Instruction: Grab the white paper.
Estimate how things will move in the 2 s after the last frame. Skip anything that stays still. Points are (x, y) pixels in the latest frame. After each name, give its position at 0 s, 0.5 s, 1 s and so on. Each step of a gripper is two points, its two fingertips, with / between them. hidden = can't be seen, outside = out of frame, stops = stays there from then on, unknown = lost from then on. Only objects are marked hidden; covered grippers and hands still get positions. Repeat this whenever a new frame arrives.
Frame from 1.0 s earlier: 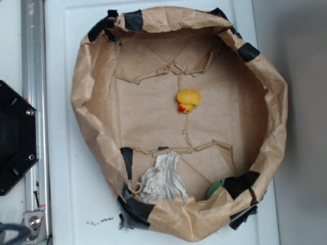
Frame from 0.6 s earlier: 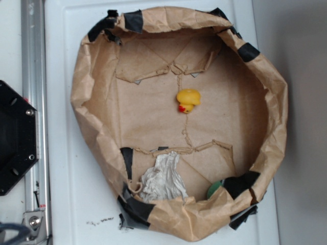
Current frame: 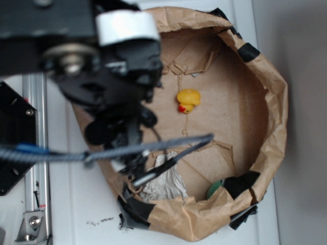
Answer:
crumpled white paper: (162, 181) (162, 181) (162, 181) hidden (151, 173)
robot's right gripper: (97, 91)/(125, 147) (143, 111)/(182, 144) (142, 171)/(176, 204) (131, 203)/(149, 222) (148, 160)/(162, 179)

